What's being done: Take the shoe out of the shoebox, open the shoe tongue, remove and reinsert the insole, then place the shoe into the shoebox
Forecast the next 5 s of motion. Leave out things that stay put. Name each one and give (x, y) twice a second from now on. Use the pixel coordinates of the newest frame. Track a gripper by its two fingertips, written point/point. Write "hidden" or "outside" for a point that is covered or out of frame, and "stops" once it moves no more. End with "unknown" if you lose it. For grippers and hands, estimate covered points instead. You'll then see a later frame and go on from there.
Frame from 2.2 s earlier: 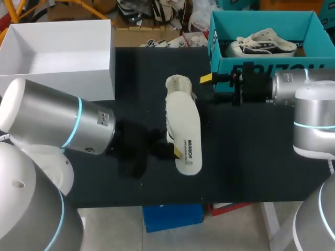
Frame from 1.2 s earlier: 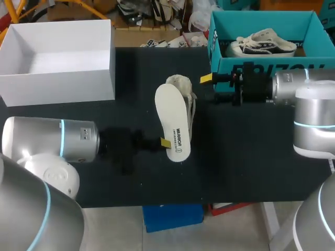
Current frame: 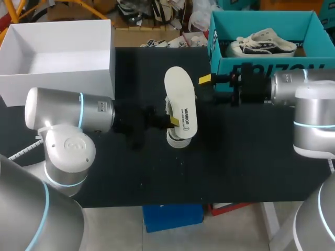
robot's left gripper: (180, 121)/(180, 121) (180, 121)/(180, 121) (180, 121)/(180, 121) (180, 121)/(180, 121) (182, 125)/(177, 128) (172, 118)/(151, 131) (167, 116)/(141, 130) (180, 106)/(152, 118) (191, 106)/(163, 116) (194, 104)/(165, 113) (194, 91)/(166, 99)
robot's right gripper: (199, 82)/(201, 97) (189, 91)/(193, 107) (182, 94)/(186, 109) (181, 104)/(182, 108) stops

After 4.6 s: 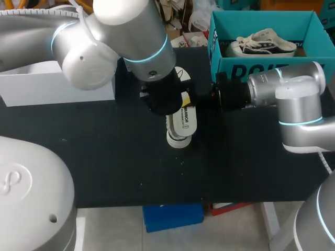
robot's left gripper: (195, 102)/(166, 110) (193, 87)/(165, 95) (188, 70)/(161, 77) (186, 59)/(160, 67) (191, 55)/(165, 63) (194, 75)/(167, 83) (196, 99)/(167, 105) (194, 101)/(167, 111) (174, 104)/(152, 115) (167, 104)/(151, 119) (160, 99)/(155, 120)

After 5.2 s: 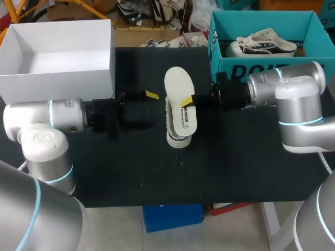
white insole: (181, 100) (181, 100) (180, 103) (179, 110) (177, 117) (174, 125) (168, 135) (162, 145) (166, 138) (171, 132) (174, 128)
robot's left gripper: (159, 96)/(159, 117) (173, 91)/(174, 105) (181, 91)/(181, 98) (183, 96)/(183, 98) (184, 105)/(184, 106) (172, 121)/(171, 123) (166, 130)/(166, 131) (166, 138)/(165, 140) (169, 134)/(168, 135) (174, 126)/(173, 127) (177, 122)/(176, 124)
robot's right gripper: (181, 106)/(181, 107) (181, 106)/(181, 107) (181, 106)/(181, 107) (181, 106)/(182, 107) (187, 101)/(190, 111) (208, 104)/(216, 121) (228, 110)/(239, 128) (235, 112)/(246, 130) stops

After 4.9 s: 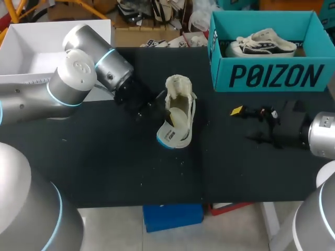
white insole: (174, 128) (177, 125) (178, 125) (177, 126) (177, 124) (179, 121) (180, 118) (180, 116) stops
robot's left gripper: (176, 123)/(175, 124) (180, 119)/(179, 121) (183, 117)/(179, 121) (181, 128)/(173, 134) (174, 131)/(170, 134) (176, 128)/(175, 130) (178, 126)/(177, 127) (178, 120)/(177, 121) (183, 115)/(176, 123) (182, 120)/(169, 134) (179, 127)/(177, 129)

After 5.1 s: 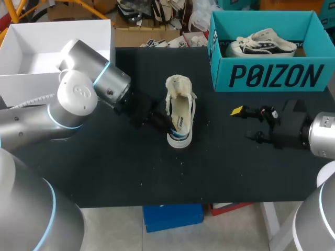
robot's left gripper: (179, 127)/(178, 129) (180, 122)/(179, 124) (187, 113)/(178, 123) (176, 119)/(174, 120) (174, 123)/(174, 123) (177, 125)/(177, 125) (180, 127)/(180, 127) (185, 129)/(185, 129) (188, 118)/(188, 118) (172, 91)/(172, 91) (163, 72)/(163, 72)

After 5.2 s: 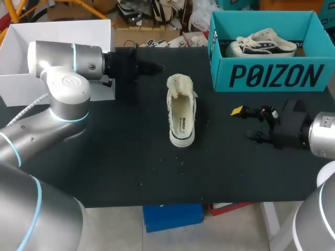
robot's left gripper: (165, 66)/(165, 66) (180, 67)/(180, 67) (179, 81)/(179, 81) (173, 84)/(173, 84) (175, 67)/(175, 67) (187, 72)/(187, 72) (190, 89)/(190, 89) (184, 96)/(184, 96) (189, 79)/(189, 79) (175, 87)/(175, 87) (177, 96)/(177, 96)

